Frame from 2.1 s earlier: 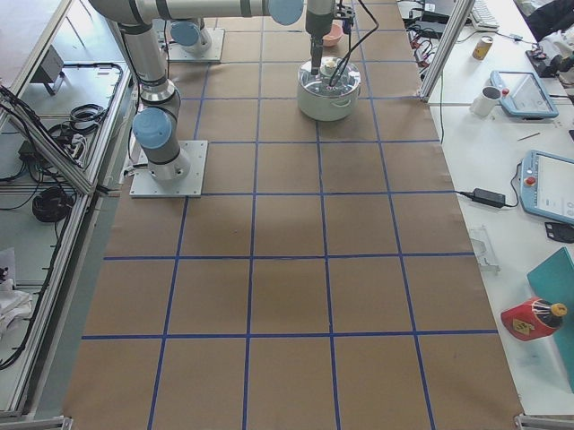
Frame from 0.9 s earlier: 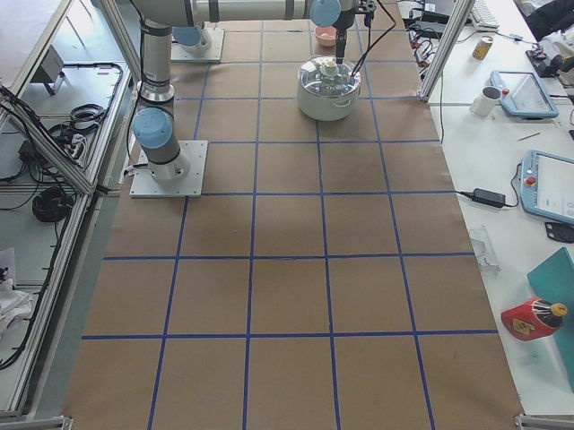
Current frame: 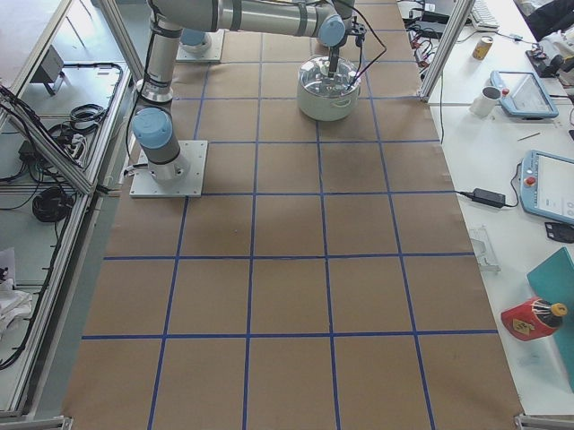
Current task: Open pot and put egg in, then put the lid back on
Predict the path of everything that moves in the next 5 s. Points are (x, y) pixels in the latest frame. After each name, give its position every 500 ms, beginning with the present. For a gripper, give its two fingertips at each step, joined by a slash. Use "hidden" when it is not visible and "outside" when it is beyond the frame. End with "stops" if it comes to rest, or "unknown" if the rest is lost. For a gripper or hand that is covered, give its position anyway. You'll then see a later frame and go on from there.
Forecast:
glass pot lid: (329, 76) (329, 76) (329, 76) (329, 75) (330, 75) (333, 85) (334, 93) (332, 98) stops
right gripper: (331, 75)/(331, 66) (330, 76)/(330, 67) (330, 76)/(330, 68) (330, 73)/(330, 67) (330, 71)/(330, 67) (334, 81)/(334, 76) (336, 90)/(336, 84) (334, 94)/(335, 89) stops

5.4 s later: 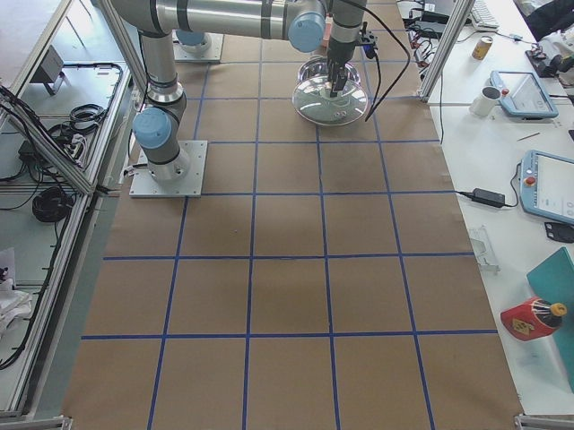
glass pot lid: (330, 100) (330, 101) (330, 101) (330, 102) (330, 102) (330, 102) (330, 103) (330, 103) (331, 101) (331, 99) (331, 81)
right gripper: (333, 97)/(334, 91) (333, 97)/(334, 92) (333, 98)/(334, 92) (333, 98)/(334, 93) (333, 98)/(334, 93) (333, 99)/(334, 93) (333, 99)/(334, 94) (333, 99)/(334, 94) (333, 97)/(333, 91) (334, 94)/(333, 89) (333, 76)/(331, 71)

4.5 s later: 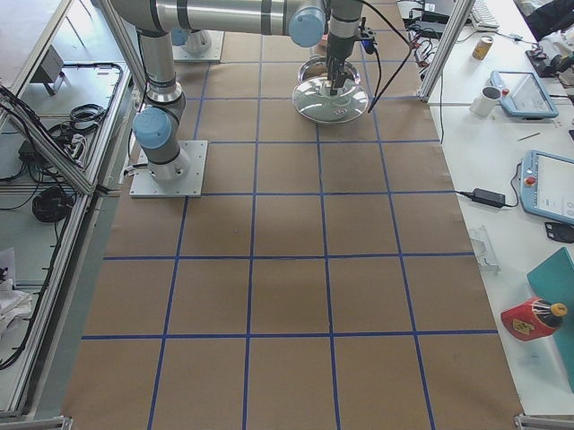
glass pot lid: (331, 99) (331, 81) (330, 64) (330, 67) (329, 70) (329, 73) stops
right gripper: (334, 94)/(333, 89) (333, 76)/(331, 71) (333, 58)/(330, 54) (333, 61)/(329, 57) (333, 64)/(329, 60) (334, 67)/(328, 64) (334, 70)/(328, 66) (335, 71)/(328, 65) (337, 72)/(328, 65) (339, 74)/(330, 65) (341, 76)/(332, 66)

